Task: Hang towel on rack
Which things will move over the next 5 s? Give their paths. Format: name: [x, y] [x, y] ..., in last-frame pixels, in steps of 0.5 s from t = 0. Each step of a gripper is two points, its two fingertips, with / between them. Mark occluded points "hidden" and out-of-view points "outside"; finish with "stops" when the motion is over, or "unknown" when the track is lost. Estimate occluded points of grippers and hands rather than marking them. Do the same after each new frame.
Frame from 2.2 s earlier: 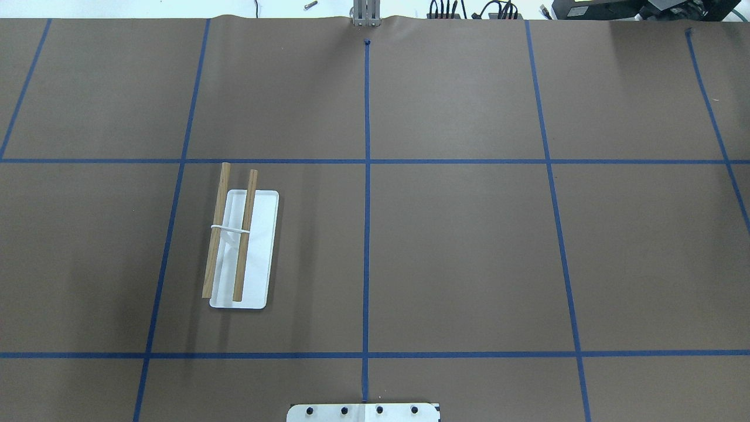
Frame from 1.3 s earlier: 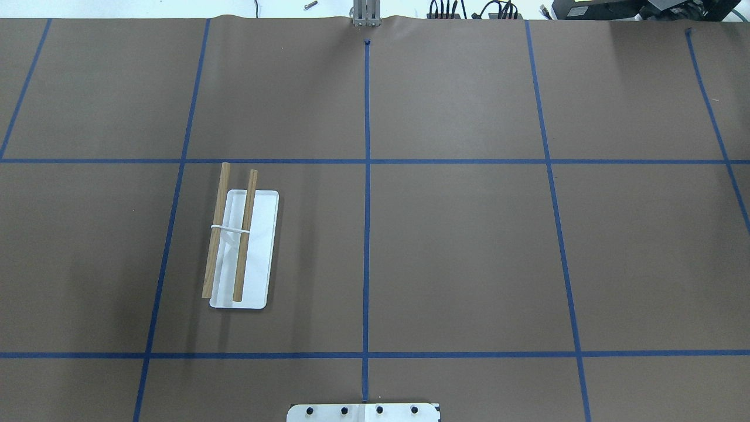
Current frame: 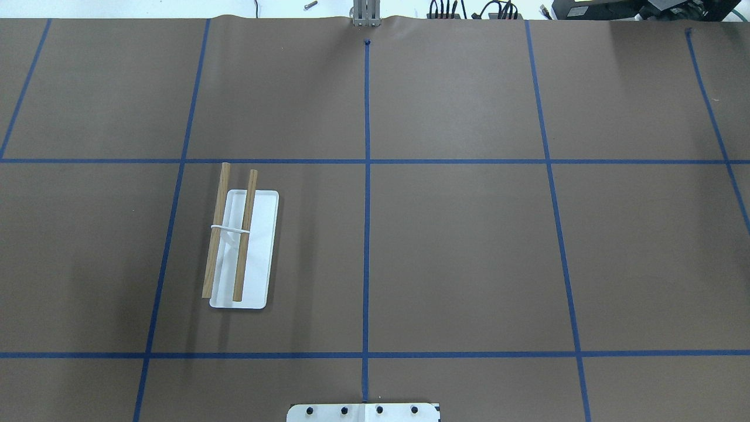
grey towel: hidden [748, 120] [678, 121] [597, 130] [526, 149] [478, 144] [433, 144] [401, 151] [381, 153] [375, 151] [370, 149]
robot's left gripper: outside outside outside/[22, 118] [59, 112]/[100, 88] [113, 117]/[146, 79] [169, 111]/[195, 62] [204, 116]/[226, 61] [255, 133]/[270, 76] [293, 153]/[305, 97] [311, 157]/[319, 99] [318, 147]/[321, 88]
robot's right gripper: outside outside [733, 85]/[733, 85] [631, 105]/[631, 105] [557, 116]/[557, 116] [491, 109]/[491, 109] [441, 113]/[441, 114] [402, 119]/[402, 119] [379, 124]/[379, 124] [370, 118]/[370, 118] [366, 116]/[366, 116]

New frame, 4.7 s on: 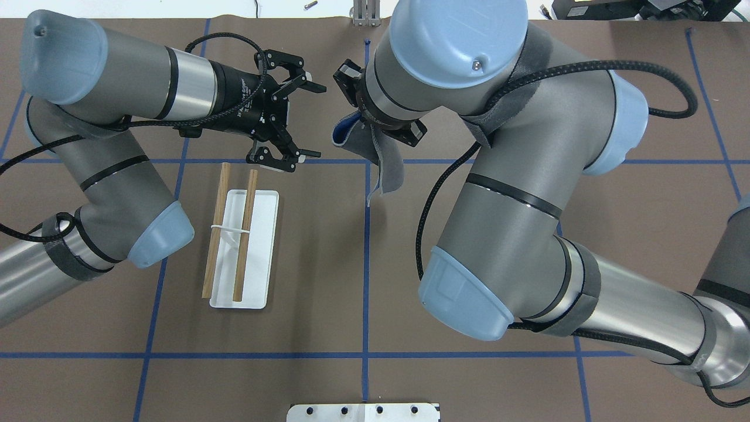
grey towel: [373, 150] [367, 148] [363, 148] [361, 149] [363, 152] [365, 156] [355, 172] [335, 198] [318, 222] [270, 234] [237, 225]
robot's left gripper: [316, 151]/[321, 92] [319, 147]/[322, 88] [322, 147]/[325, 90] [327, 151]/[329, 98] [333, 144]/[334, 111] [335, 129]/[335, 128] [332, 132]/[332, 130] [324, 163]/[324, 162] [314, 204]/[314, 203] [244, 221]/[244, 220] [201, 194]/[201, 193]
robot's right gripper: [368, 117]/[369, 117] [362, 113]/[362, 113] [357, 116]/[357, 116] [355, 117]/[355, 117] [354, 117]/[355, 117] [354, 117]/[355, 118] [346, 109]/[365, 126] [397, 120]/[450, 150] [462, 130]/[516, 148] [505, 116]/[560, 128] [514, 110]/[569, 122]

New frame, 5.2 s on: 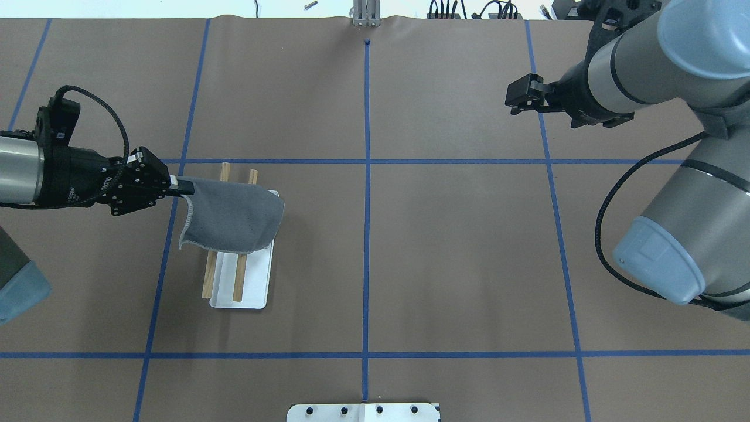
robot's left gripper: [192, 190]/[192, 189] [164, 202]/[164, 201] [157, 205]/[158, 204] [147, 212]/[160, 195] [105, 180]/[125, 150] outside/[13, 122] outside outside outside outside outside
robot's right gripper: [517, 108]/[572, 119] [539, 105]/[595, 114] [557, 104]/[613, 111] [565, 102]/[622, 110] [591, 99]/[649, 105] [658, 117]/[717, 116] [715, 138]/outside [748, 156]/outside outside outside outside

